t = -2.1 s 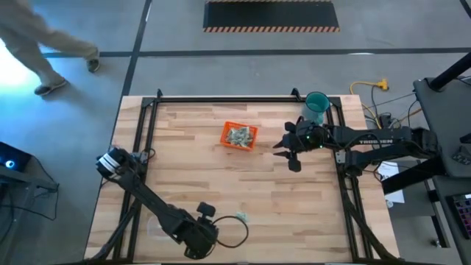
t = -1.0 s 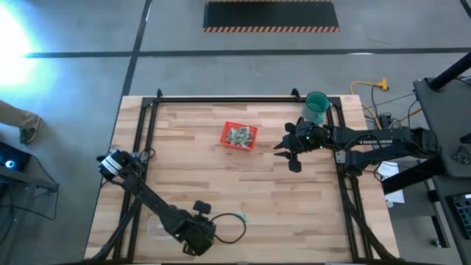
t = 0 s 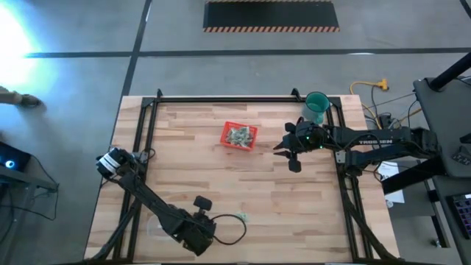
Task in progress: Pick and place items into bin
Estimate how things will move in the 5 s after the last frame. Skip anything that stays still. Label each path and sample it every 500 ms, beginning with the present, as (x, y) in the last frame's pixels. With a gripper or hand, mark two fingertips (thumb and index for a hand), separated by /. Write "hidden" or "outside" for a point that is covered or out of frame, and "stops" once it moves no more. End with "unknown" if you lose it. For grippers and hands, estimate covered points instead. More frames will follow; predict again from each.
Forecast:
hand on the left: outside outside outside outside (20, 136)/(23, 144) (24, 166)/(24, 174) outside outside outside outside outside
hand on the right: outside outside outside outside (44, 83)/(50, 85) (63, 178)/(73, 180) outside outside outside outside outside
robot's left gripper: (207, 224)/(207, 224) (222, 203)/(222, 203) (230, 163)/(230, 163) (233, 138)/(233, 138) (231, 128)/(231, 128) (233, 125)/(233, 126) (233, 123)/(234, 129) (228, 144)/(227, 150) (221, 152)/(221, 158) (204, 150)/(204, 157) (200, 150)/(200, 158)
robot's right gripper: (274, 154)/(274, 150) (274, 154)/(274, 150) (276, 156)/(276, 153) (275, 157)/(275, 154) (273, 162)/(273, 159) (273, 162)/(272, 159) (273, 162)/(272, 159) (271, 165)/(270, 163) (262, 182)/(261, 179) (249, 200)/(246, 193) (243, 211)/(240, 203)

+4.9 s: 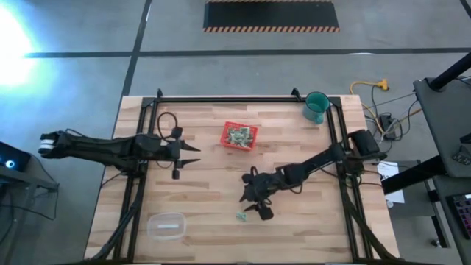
pale green packet: (241, 216) (241, 216) (239, 217) (238, 217) (238, 217) hidden hidden hidden (244, 133) stops
robot's right gripper: (244, 210)/(240, 203) (242, 212)/(239, 204) (240, 218)/(237, 210) (240, 218)/(237, 211) (238, 215)/(238, 215) (239, 214)/(239, 214) (242, 194)/(242, 194) (246, 160)/(246, 160) (244, 138)/(244, 138) (246, 136)/(246, 135) (245, 137)/(246, 132)

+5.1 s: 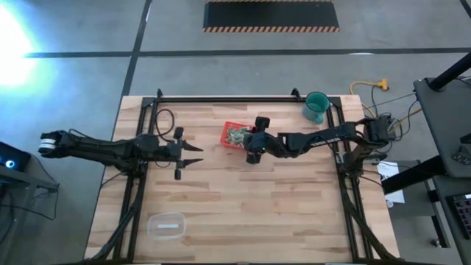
robot's left gripper: (202, 150)/(202, 157) (202, 149)/(202, 157) (199, 148)/(199, 156) (196, 148)/(196, 156) (191, 148)/(191, 156) (187, 148)/(187, 155) (181, 149)/(182, 156) (184, 153)/(184, 160) (187, 155)/(187, 162) stops
robot's right gripper: (244, 138)/(246, 131) (256, 146)/(257, 139) (287, 145)/(288, 139) (294, 149)/(295, 142) (297, 145)/(298, 140) (298, 157)/(297, 152) (299, 156)/(299, 151) (298, 158)/(298, 153) stops

